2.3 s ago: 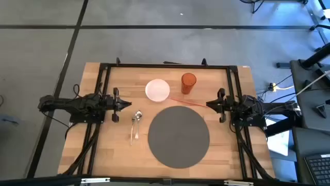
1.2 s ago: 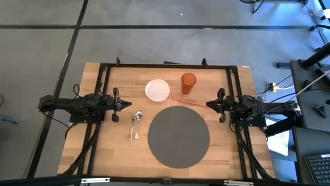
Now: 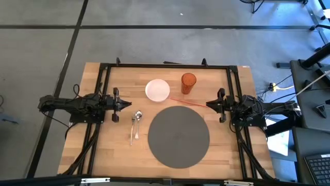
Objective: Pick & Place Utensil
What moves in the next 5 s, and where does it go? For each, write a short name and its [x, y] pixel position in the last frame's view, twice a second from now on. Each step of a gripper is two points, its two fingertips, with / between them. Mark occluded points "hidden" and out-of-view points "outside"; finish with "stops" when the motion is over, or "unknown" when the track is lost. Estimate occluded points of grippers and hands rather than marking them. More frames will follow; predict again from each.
white bowl: [157, 90] [157, 90] [157, 90] [157, 90] [157, 90] [157, 90] [157, 90] [157, 90] [157, 90] [165, 97] [175, 114]
robot's left gripper: [132, 104]/[132, 104] [132, 104]/[132, 104] [131, 102]/[131, 103] [126, 91]/[126, 91] [137, 89]/[137, 89] [155, 90]/[155, 91] [159, 95]/[159, 102] [158, 97]/[158, 104] [159, 100]/[159, 101] [164, 107]/[164, 107] [176, 133]/[176, 133]

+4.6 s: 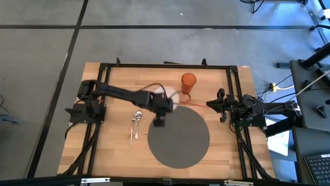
white bowl: [167, 99] [176, 118] [180, 128] [180, 132] stops
robot's left gripper: [167, 113]/[167, 113] [178, 137]/[178, 137] [177, 143]/[177, 143] [176, 146]/[176, 147] [177, 146]/[176, 149] [173, 116]/[173, 116] [151, 90]/[151, 90] [131, 79]/[131, 79] [132, 84]/[132, 84] stops

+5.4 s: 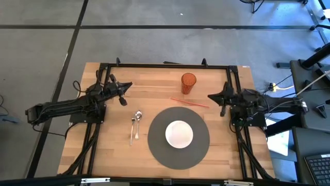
orange plastic cup: [188, 83] [188, 83] [188, 83] [188, 83] [188, 83] [188, 83] [188, 83] [188, 83] [188, 83] hidden [201, 96]
robot's right gripper: [207, 97]/[207, 96] [204, 98]/[205, 96] [206, 102]/[208, 97] [203, 105]/[204, 100] [202, 106]/[203, 100] [200, 95]/[202, 90] [195, 82]/[196, 76] [191, 86]/[191, 79] [190, 85]/[191, 80] [192, 82]/[192, 82] [200, 101]/[200, 101]

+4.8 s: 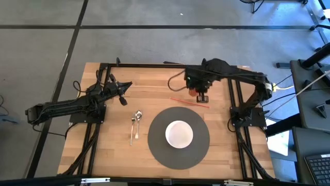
orange plastic cup: [196, 85] [208, 111] [212, 122] [208, 124] [205, 125] stops
robot's right gripper: [197, 89]/[197, 89] [213, 115]/[213, 114] [213, 130]/[213, 130] [206, 134]/[206, 133] [206, 136]/[205, 133] [206, 138]/[205, 133] [197, 96]/[198, 93] [191, 85]/[192, 84] [184, 93]/[184, 88] [169, 95]/[171, 90] [172, 99]/[173, 94]

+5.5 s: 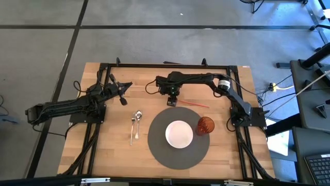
red straw: [190, 103] [190, 98] [179, 89] [182, 79] [196, 86] [208, 94] [214, 96] [217, 107] [209, 119] [202, 124] [200, 127]
robot's right gripper: [172, 100]/[173, 94] [172, 98]/[172, 97] [163, 86]/[163, 86] [166, 71]/[166, 71] [187, 75]/[187, 75] [205, 84]/[205, 84] [219, 91]/[219, 91] [227, 95]/[227, 95] [211, 110]/[211, 110] [203, 118]/[203, 118] [198, 119]/[198, 119]

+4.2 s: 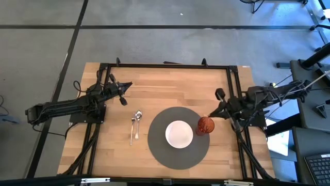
robot's right gripper: [209, 116]/[209, 116] [198, 117]/[198, 117] [198, 119]/[198, 119] [201, 121]/[201, 121] [200, 122]/[200, 122] [200, 123]/[200, 122] [200, 126]/[200, 121] [201, 124]/[201, 116] [218, 104]/[218, 104] [221, 99]/[221, 99] [221, 97]/[221, 96]

